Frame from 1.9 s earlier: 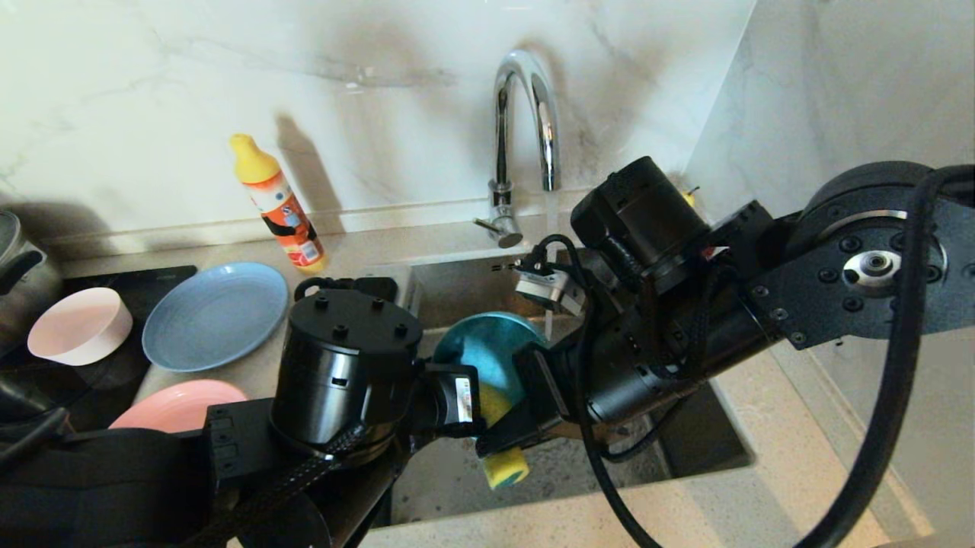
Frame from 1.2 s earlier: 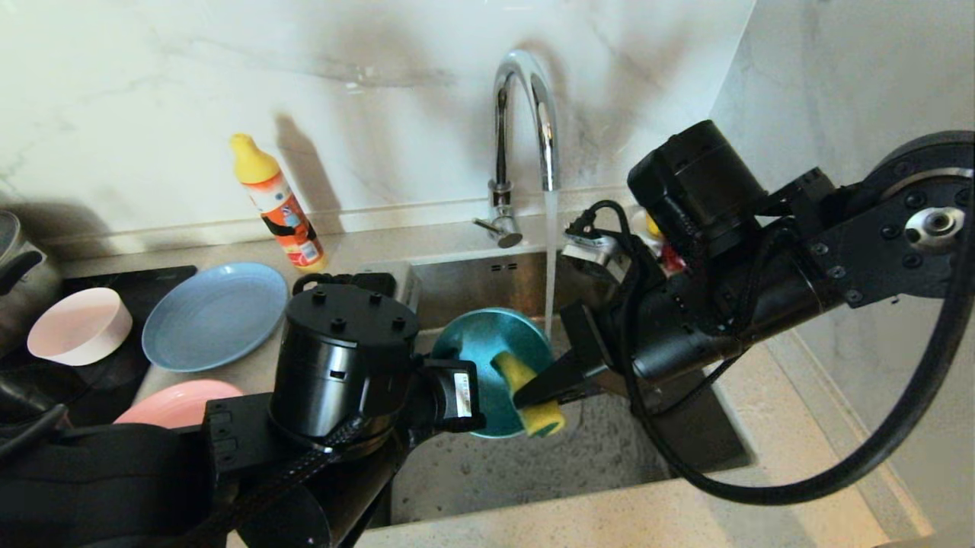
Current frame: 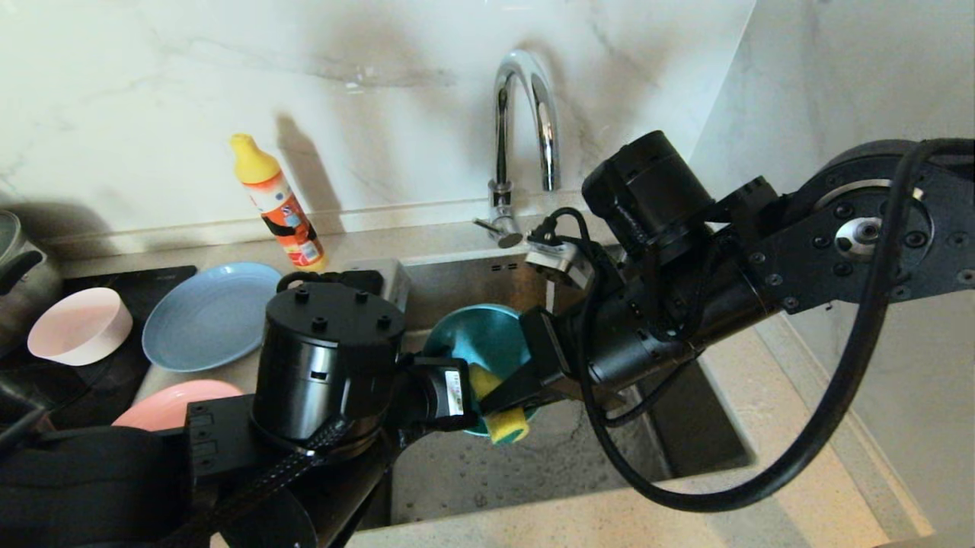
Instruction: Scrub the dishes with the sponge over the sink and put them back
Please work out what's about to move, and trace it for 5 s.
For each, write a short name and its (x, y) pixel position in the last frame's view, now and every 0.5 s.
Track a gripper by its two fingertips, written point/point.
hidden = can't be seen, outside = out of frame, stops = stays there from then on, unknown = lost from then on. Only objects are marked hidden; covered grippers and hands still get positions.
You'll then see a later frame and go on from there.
teal bowl: (483, 368) (483, 367) (483, 367) (481, 365) (504, 387) (509, 352) (519, 343) (528, 334) (521, 337) (513, 339) (488, 313)
yellow and green sponge: (497, 405) (520, 372) (545, 335) (644, 303) (731, 333) (764, 338) (770, 345) (771, 354) (769, 362) (767, 370) (759, 370)
robot's left gripper: (438, 353)/(440, 353) (436, 350)/(439, 350) (435, 351)/(437, 351) (434, 353)/(436, 353) (461, 382)/(463, 382) (470, 360)/(472, 360) (483, 353)/(484, 353) (493, 343)/(495, 343) (489, 339)/(490, 338) (479, 353)/(480, 353) (458, 339)/(460, 339)
robot's right gripper: (489, 406)/(490, 406) (510, 392)/(511, 392) (556, 330)/(557, 331) (643, 299)/(644, 301) (727, 330)/(728, 331) (757, 336)/(758, 337) (763, 347)/(763, 348) (764, 355)/(764, 356) (762, 360)/(762, 362) (761, 370)/(762, 371) (756, 371)/(756, 372)

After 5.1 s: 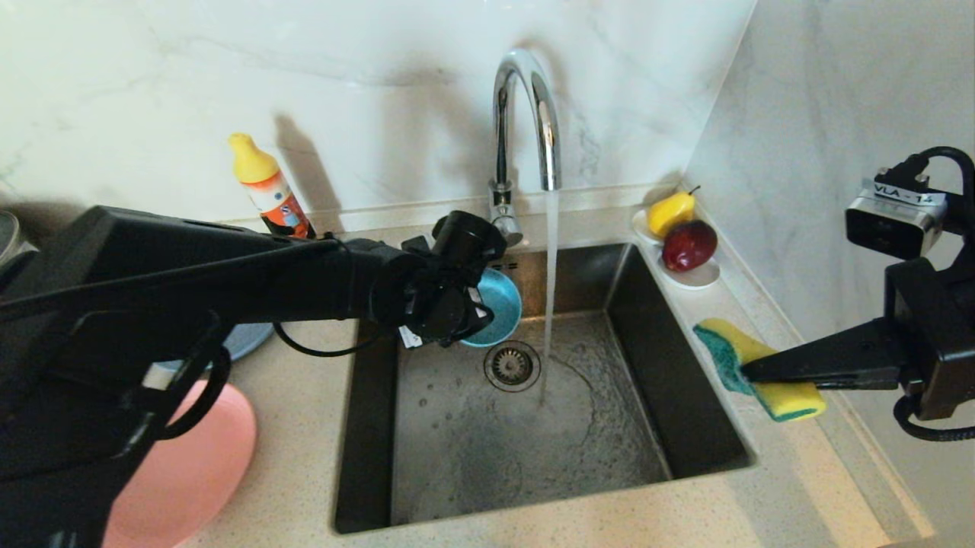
teal bowl: (481, 306) (464, 259) (456, 230) (456, 230) (452, 248) (439, 220) (426, 196) (411, 218) (275, 241) (138, 267) (0, 323)
yellow and green sponge: (757, 370) (755, 374) (748, 376) (731, 378) (724, 384) (722, 387) (722, 388) (729, 385) (737, 384) (744, 383) (736, 381)
robot's left gripper: (444, 320)/(445, 319) (421, 263)/(423, 263) (415, 223)/(417, 222) (420, 227)/(422, 227) (414, 238)/(416, 238) (400, 212)/(402, 212) (386, 185)/(388, 185) (382, 214)/(383, 214) (313, 233)/(315, 233) (99, 301)/(102, 300) outside
robot's right gripper: (753, 371)/(753, 372) (749, 380)/(750, 381) (747, 377)/(748, 378) (725, 378)/(725, 379) (720, 385)/(720, 386) (719, 390)/(720, 390) (717, 389)/(718, 389) (727, 386)/(728, 387) (739, 380)/(740, 380) (741, 386)/(742, 387) (732, 382)/(733, 383)

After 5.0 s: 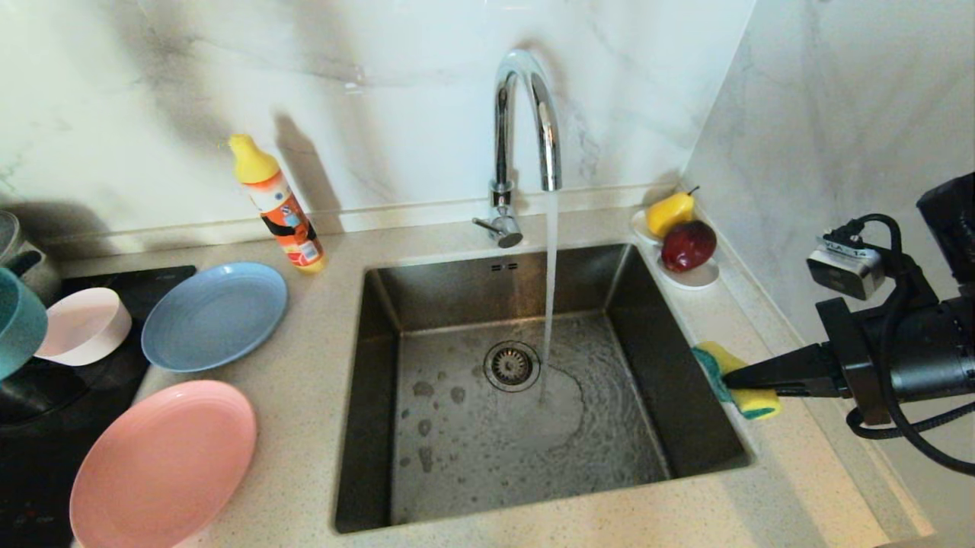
teal bowl: (0, 323) (0, 374) (0, 425) (0, 466) stops
robot's left gripper: outside outside outside outside outside outside outside (73, 367)/(74, 366) (97, 383)/(141, 349) (115, 387)/(174, 340) (137, 376)/(197, 325)

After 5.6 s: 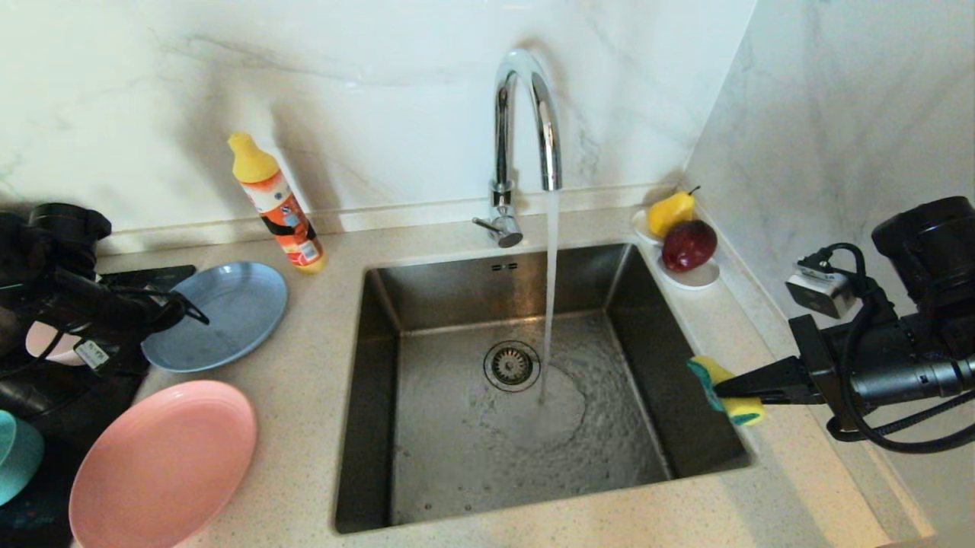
yellow and green sponge: (725, 391) (727, 393) (728, 394) (730, 396) (732, 397) (735, 399) (740, 397) (749, 395) (755, 390) (759, 394) (766, 396)
blue plate: (215, 317) (208, 314) (202, 312) (183, 305) (145, 244) (112, 182) (182, 150) (351, 253) (450, 285) (514, 293) (550, 312)
pale pink bowl: (79, 326) (77, 326) (75, 327) (63, 331) (56, 334) stops
robot's left gripper: (142, 374)/(201, 322) (154, 365)/(191, 332) (170, 348)/(172, 346) (113, 347)/(115, 345) (72, 296)/(73, 296) (14, 226)/(15, 225) (77, 188)/(78, 187) (254, 269)/(255, 268) (367, 294)/(368, 293) (442, 293)/(443, 293) (485, 303)/(486, 303)
robot's right gripper: (724, 391)/(725, 392) (724, 395)/(725, 396) (724, 398)/(725, 399) (730, 396)/(731, 397) (730, 398)/(731, 399) (732, 399)/(733, 400) (739, 395)/(740, 396) (747, 398)/(747, 399) (752, 393)/(753, 393) (756, 396)/(756, 397) (764, 396)/(765, 397)

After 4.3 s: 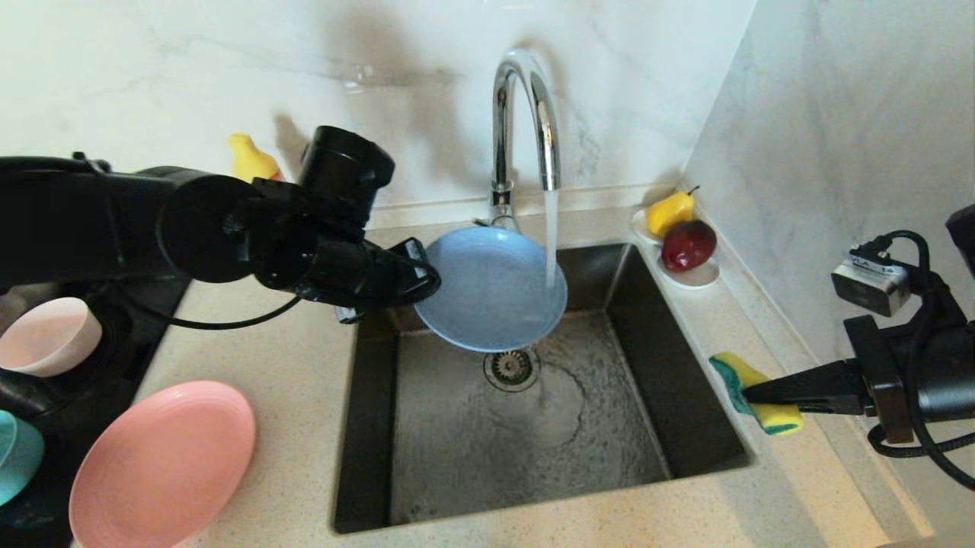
yellow and green sponge: (756, 393) (763, 396) (770, 396) (769, 403) (767, 411) (765, 414) (766, 416) (778, 417) (739, 437) (647, 465) (588, 464)
blue plate: (491, 289) (540, 296) (559, 331) (511, 318) (453, 297) (419, 284) (417, 271) (453, 297) (490, 348) (517, 362) (524, 362)
robot's left gripper: (413, 293)/(414, 293) (469, 294)/(470, 294) (494, 322)/(494, 322) (424, 322)/(425, 321) (360, 287)/(361, 287) (344, 273)/(345, 272) (339, 262)/(341, 262) (367, 276)/(368, 276) (398, 316)/(399, 316) (422, 325)/(423, 325) (434, 321)/(435, 321)
robot's right gripper: (752, 395)/(753, 396) (760, 397)/(761, 398) (767, 397)/(768, 398) (765, 403)/(765, 404) (766, 413)/(767, 414) (763, 415)/(764, 416) (764, 418)/(764, 419) (777, 419)/(777, 420) (738, 439)/(738, 440) (645, 474)/(646, 474) (546, 492)/(547, 492)

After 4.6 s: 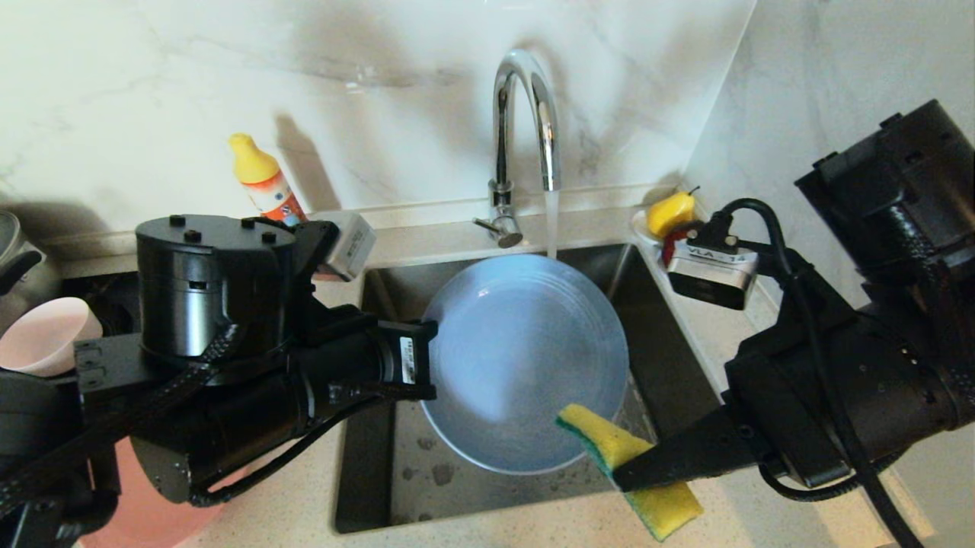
yellow and green sponge: (628, 470) (579, 463) (529, 456) (503, 439) (521, 406) (543, 394) (564, 381) (564, 392) (539, 425) (522, 401) (542, 351)
blue plate: (523, 364) (525, 361) (527, 358) (531, 362) (538, 377) (540, 372) (543, 367) (543, 359) (541, 350) (542, 358) (544, 365)
robot's left gripper: (427, 325)/(428, 326) (435, 319)/(436, 319) (434, 318)/(435, 318) (437, 319)/(438, 319) (443, 333)/(444, 333) (443, 335)/(444, 336) (443, 329)/(443, 330) (443, 312)/(444, 312) (444, 309)/(445, 310) (445, 319)/(446, 319) (445, 323)/(446, 323)
robot's right gripper: (625, 472)/(626, 472) (529, 497)/(530, 496) (490, 493)/(491, 493) (496, 442)/(498, 442) (518, 404)/(520, 404) (542, 369)/(543, 370) (571, 361)/(572, 362) (574, 394)/(575, 394) (529, 433)/(530, 433) (507, 411)/(508, 411) (540, 330)/(541, 331)

